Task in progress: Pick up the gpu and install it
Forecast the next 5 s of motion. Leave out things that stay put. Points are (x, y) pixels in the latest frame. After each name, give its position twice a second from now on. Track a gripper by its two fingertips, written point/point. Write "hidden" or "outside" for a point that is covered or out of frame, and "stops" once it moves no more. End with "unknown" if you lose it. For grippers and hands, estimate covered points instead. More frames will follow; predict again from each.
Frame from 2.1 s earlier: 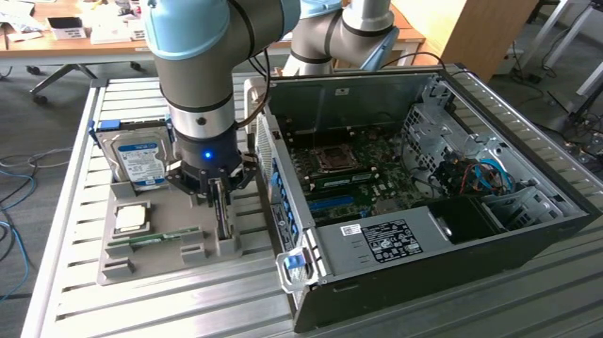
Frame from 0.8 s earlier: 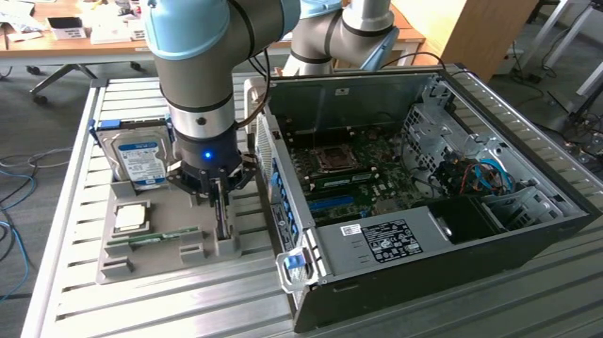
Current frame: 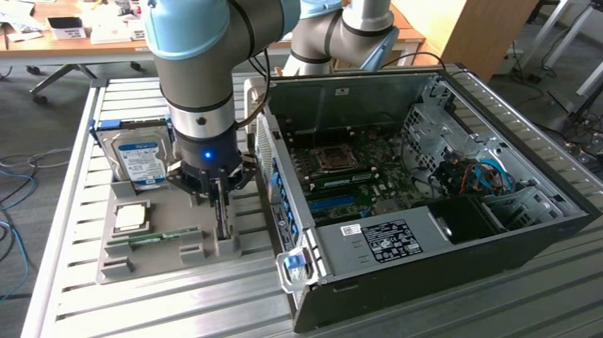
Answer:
graphics card: (220, 203) (220, 203) (220, 203) (220, 203) (220, 200) (219, 194) (219, 189) stops
gripper: (225, 202)/(214, 203) (225, 202)/(214, 203) (225, 202)/(214, 204) (225, 202)/(214, 204) (224, 199)/(214, 201) (223, 191)/(212, 193) (223, 186)/(212, 188) stops

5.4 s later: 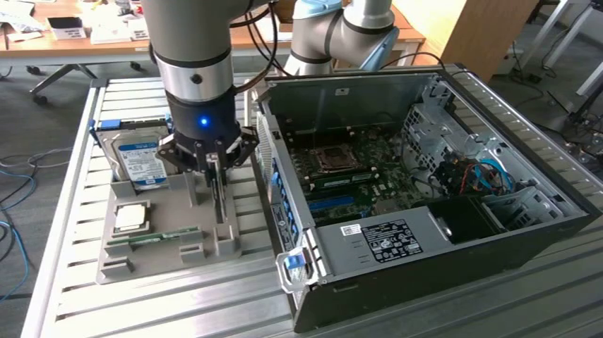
graphics card: (218, 184) (217, 181) (216, 178) (216, 174) (216, 173) (216, 172) (215, 171) (215, 168) (214, 163) (214, 158) (213, 153)
gripper: (222, 182)/(211, 184) (222, 177)/(210, 178) (221, 173)/(209, 175) (221, 171)/(209, 173) (221, 170)/(209, 172) (221, 170)/(209, 171) (221, 169)/(209, 170) (221, 168)/(208, 169) (220, 165)/(208, 167) (219, 154)/(206, 156) (219, 149)/(206, 151)

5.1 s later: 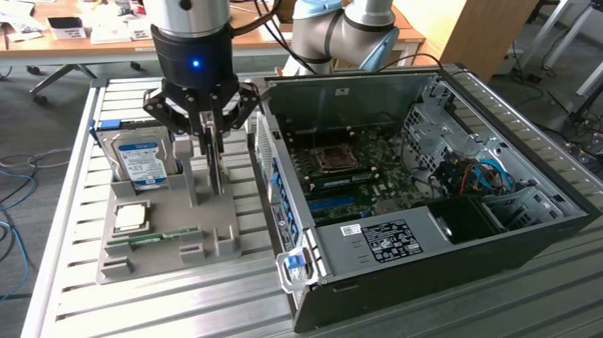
graphics card: (213, 152) (213, 150) (212, 148) (212, 146) (212, 143) (211, 140) (210, 136) (210, 131) (209, 127) (208, 122) (208, 121)
gripper: (218, 149)/(205, 150) (218, 145)/(205, 147) (218, 143)/(205, 144) (218, 142)/(204, 143) (218, 142)/(204, 143) (217, 137)/(204, 138) (216, 132)/(203, 133) (216, 126)/(202, 128) (215, 122)/(201, 123) stops

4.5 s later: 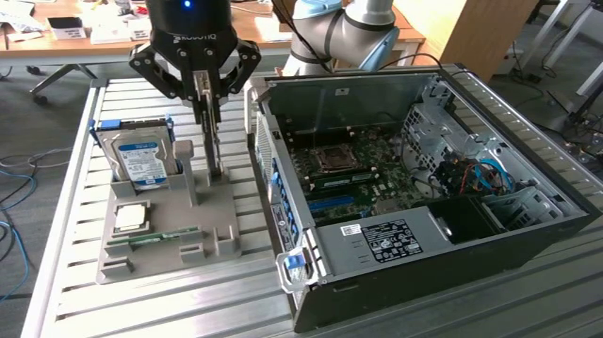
graphics card: (208, 122) (208, 121) (208, 120) (208, 120) (209, 119) (212, 118) (214, 118) (217, 117) (220, 116) (225, 115) (231, 115)
gripper: (215, 118)/(201, 119) (215, 118)/(201, 119) (215, 116)/(200, 118) (215, 116)/(200, 117) (215, 116)/(200, 117) (215, 116)/(201, 117) (218, 115)/(204, 117) (224, 115)/(210, 116) (228, 114)/(214, 115) (230, 112)/(216, 113) (235, 111)/(221, 113)

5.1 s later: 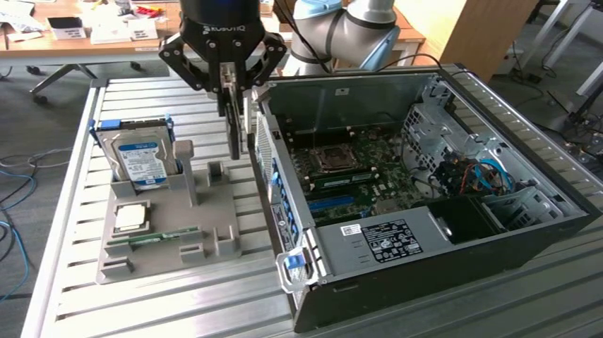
graphics card: (233, 115) (242, 114) (252, 113) (264, 113) (276, 112) (288, 111) (301, 111) (315, 110) (328, 109) (340, 109) (346, 108)
gripper: (237, 111)/(223, 112) (246, 110)/(232, 111) (255, 109)/(241, 110) (265, 108)/(252, 109) (277, 107)/(264, 108) (289, 105)/(277, 106) (302, 104)/(290, 105) (315, 103)/(303, 104) (328, 102)/(316, 102) (339, 100)/(328, 101) (348, 100)/(337, 100)

